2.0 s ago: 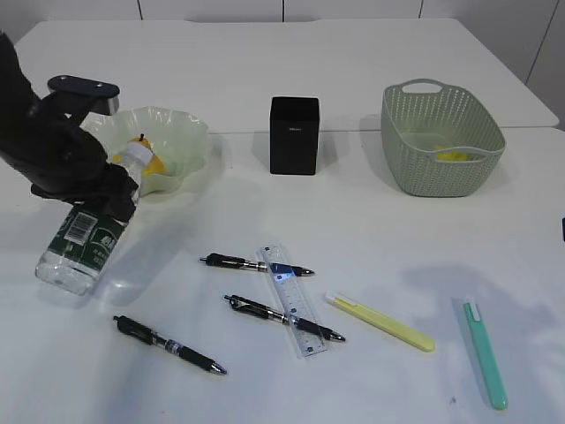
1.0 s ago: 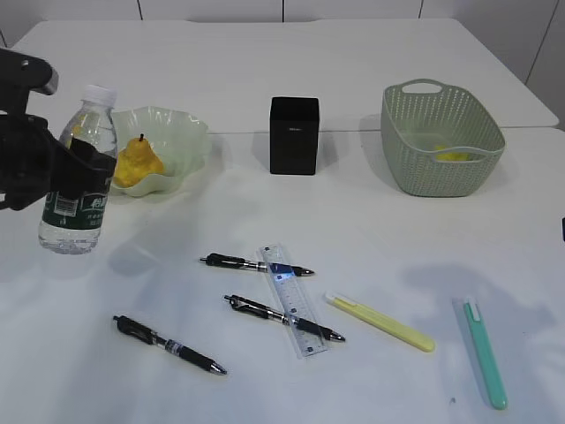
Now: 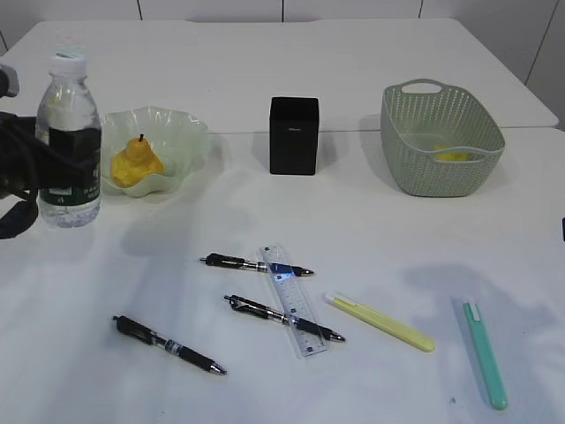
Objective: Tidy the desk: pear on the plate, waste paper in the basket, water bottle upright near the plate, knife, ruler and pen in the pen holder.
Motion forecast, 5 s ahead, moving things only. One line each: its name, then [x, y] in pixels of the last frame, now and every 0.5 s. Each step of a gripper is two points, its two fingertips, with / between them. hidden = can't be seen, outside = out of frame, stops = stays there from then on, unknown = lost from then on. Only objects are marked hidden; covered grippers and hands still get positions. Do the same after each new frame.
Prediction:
clear water bottle with green label: [69, 145] [73, 124] [89, 172] [107, 192] [127, 186] [131, 183] [137, 184] [147, 183] stops
robot's left gripper: [62, 126]/[96, 135] [63, 106]/[98, 112] [81, 160]/[112, 163] [101, 178]/[130, 182] [122, 172]/[150, 178] [125, 170]/[153, 175] [136, 172]/[162, 179] [144, 169]/[169, 177] [146, 160]/[172, 168] [146, 166]/[172, 174] [146, 166]/[171, 174]

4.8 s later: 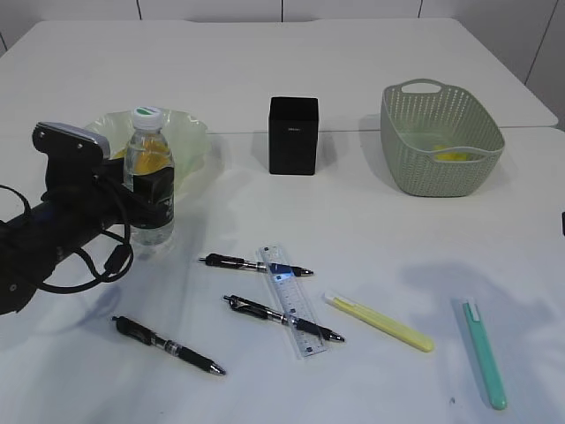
clear water bottle with green label: [150, 179] [150, 179] [148, 179] [145, 178] [144, 178] [144, 178] [143, 178] [143, 180] [143, 181] [141, 184] [130, 196]
robot's left gripper: [146, 166]/[171, 174] [145, 166]/[171, 174] [144, 166]/[172, 174] [139, 162]/[168, 171] [139, 162]/[168, 171] [139, 163]/[168, 172] [138, 163]/[168, 171] [137, 163]/[168, 172] [137, 167]/[168, 175] [136, 167]/[168, 176] [129, 166]/[168, 176]

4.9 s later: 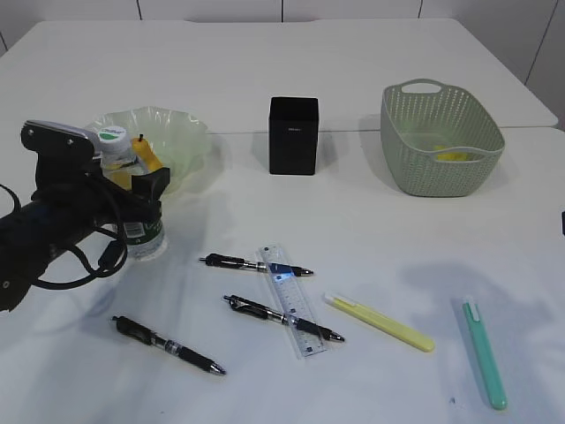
robot's left gripper: [129, 166]/[168, 176] [131, 167]/[170, 177] [121, 174]/[161, 184] [102, 149]/[145, 160] [82, 140]/[128, 153] [41, 117]/[93, 131] outside/[43, 102] outside outside outside outside

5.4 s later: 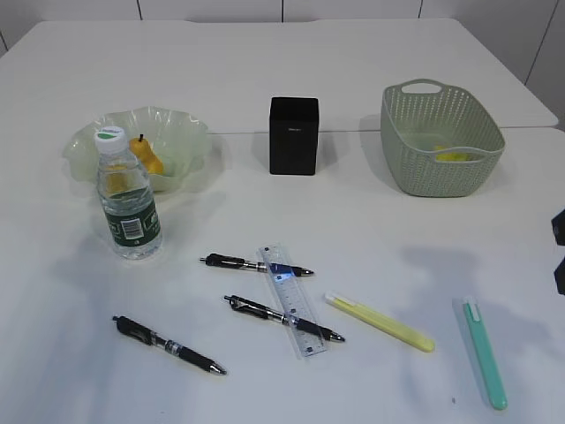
robot's right gripper: outside [516, 240]/[553, 248] [500, 246]/[535, 253] [483, 252]/[520, 261] [471, 267]/[511, 276] [466, 261]/[507, 268] [465, 289]/[505, 293] [464, 312]/[504, 316] [463, 326]/[502, 329] stops

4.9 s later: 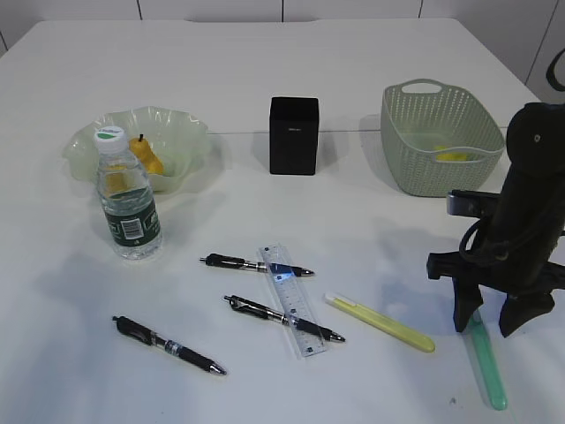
robot's right gripper: [461, 327]/[499, 331] [460, 331]/[498, 335] [460, 331]/[498, 334] [460, 329]/[498, 333] [456, 324]/[494, 327] [453, 318]/[490, 322] [449, 311]/[485, 315] [460, 316]/[496, 318] [464, 327]/[502, 328] [460, 321]/[497, 323] [467, 322]/[490, 324]

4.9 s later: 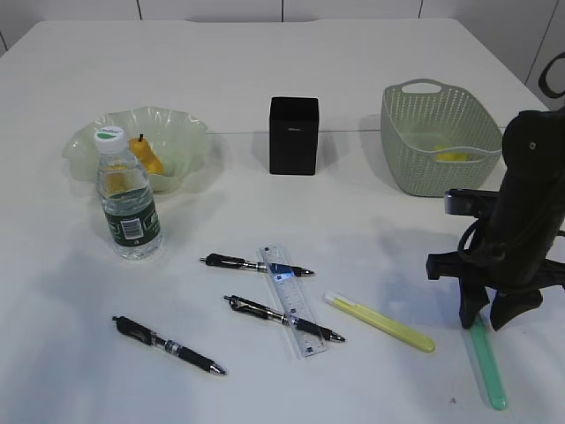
teal utility knife: [485, 354] [485, 354] [485, 353] [485, 353] [485, 354] [478, 343] [464, 305] [445, 272] [409, 211] [378, 166] [354, 119]
robot's right gripper: [466, 322]/[491, 324] [468, 323]/[488, 324] [471, 321]/[482, 322] [472, 322]/[483, 323] [472, 322]/[483, 323] [466, 315]/[477, 316] [452, 272]/[463, 273] [423, 245]/[432, 244] [398, 172]/[406, 171] [376, 132]/[385, 132] [348, 81]/[356, 80]

